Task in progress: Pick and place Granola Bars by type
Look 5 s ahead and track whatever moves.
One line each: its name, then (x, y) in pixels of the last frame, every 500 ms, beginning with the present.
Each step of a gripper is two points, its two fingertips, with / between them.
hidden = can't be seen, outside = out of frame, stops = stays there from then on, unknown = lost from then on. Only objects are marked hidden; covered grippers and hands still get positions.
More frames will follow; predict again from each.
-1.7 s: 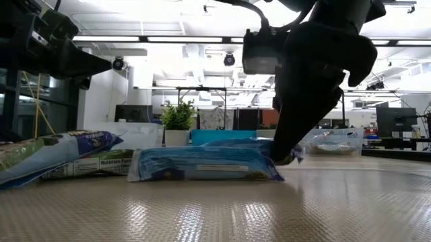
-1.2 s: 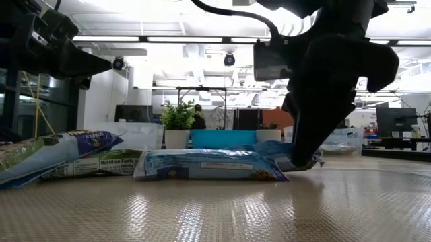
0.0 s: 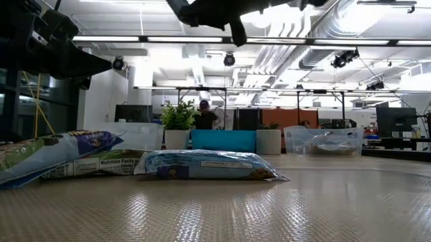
blue granola bar: hidden hidden hidden (140, 65) (139, 82) (136, 84) (134, 88) (139, 99) (143, 109) (142, 120) (142, 134)
right gripper: outside outside outside (145, 76)/(144, 73) (146, 90)/(144, 87) (141, 91)/(139, 87) (137, 92)/(135, 88) (140, 100)/(138, 95) (143, 108)/(140, 103) (142, 101)/(139, 90) (128, 52)/(128, 38)

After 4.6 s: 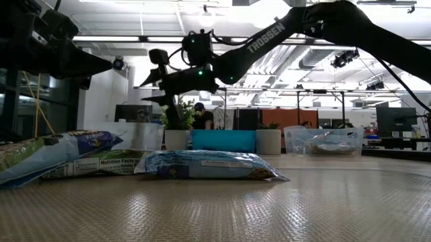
blue granola bar: (142, 122) (141, 137) stops
right gripper: (141, 99)/(139, 87) (125, 40)/(125, 26) outside outside (84, 16)/(84, 10) (104, 115)/(87, 99) (108, 138)/(89, 113) (106, 145)/(88, 116) (98, 148)/(81, 119) (95, 147)/(82, 123) (96, 145)/(86, 127)

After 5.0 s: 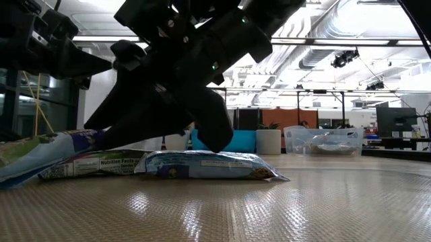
blue and green granola bar: (44, 157) (44, 157) (42, 148) (42, 118) hidden hidden hidden (121, 18) (131, 56) (125, 80) (127, 94)
right gripper: (96, 145)/(86, 127) (95, 145)/(90, 132) (94, 136)/(94, 128) (98, 118)/(99, 112) outside outside outside (133, 29)/(132, 26) (144, 69)/(143, 66) (136, 92)/(135, 89) (133, 100)/(133, 97)

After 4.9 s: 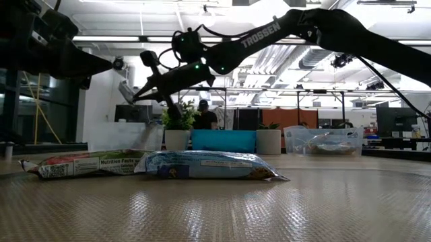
blue granola bar: (141, 137) (141, 137) (141, 137) (140, 138) (135, 142) (129, 145) stops
blue and green granola bar: (127, 93) (130, 101) (141, 116) (146, 125) (149, 131) (148, 133) stops
right gripper: (134, 99)/(133, 97) (131, 102)/(131, 99) (137, 110)/(135, 108) (142, 117)/(141, 115) (146, 120)/(143, 117) (143, 111)/(137, 106) (125, 97)/(120, 88) (124, 58)/(119, 47) (141, 5)/(138, 0) outside (209, 51)/(205, 31)

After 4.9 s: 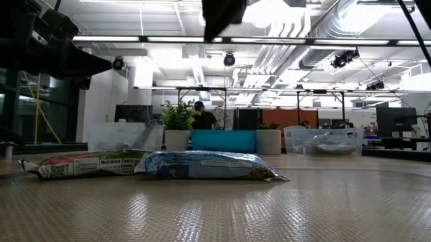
blue granola bar: (210, 165) (210, 165) (210, 165) (210, 165) (209, 164) (208, 164) (164, 100) (131, 52) hidden hidden hidden
right gripper: (208, 40)/(204, 19) (211, 95)/(208, 77) (214, 150)/(212, 136) (216, 182)/(214, 171) (214, 180)/(213, 172) (212, 178)/(212, 173) (176, 115)/(179, 111) (150, 67)/(154, 65) outside outside outside

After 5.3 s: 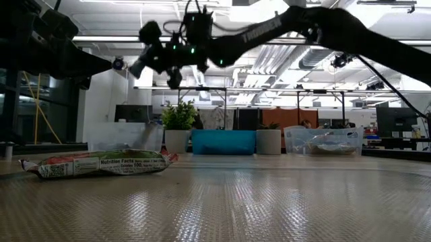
blue granola bar: (140, 65) (134, 95) (130, 90) (120, 78) (116, 58) (128, 71) (138, 62) (150, 57) (147, 50) (144, 25) (152, 3)
right gripper: (141, 65)/(138, 61) (138, 94)/(135, 89) (132, 89)/(129, 85) (120, 77)/(116, 73) (112, 58)/(110, 55) (125, 71)/(124, 68) (135, 60)/(134, 57) (145, 54)/(146, 52) (142, 47)/(143, 44) (141, 22)/(142, 21) (149, 0)/(151, 0)

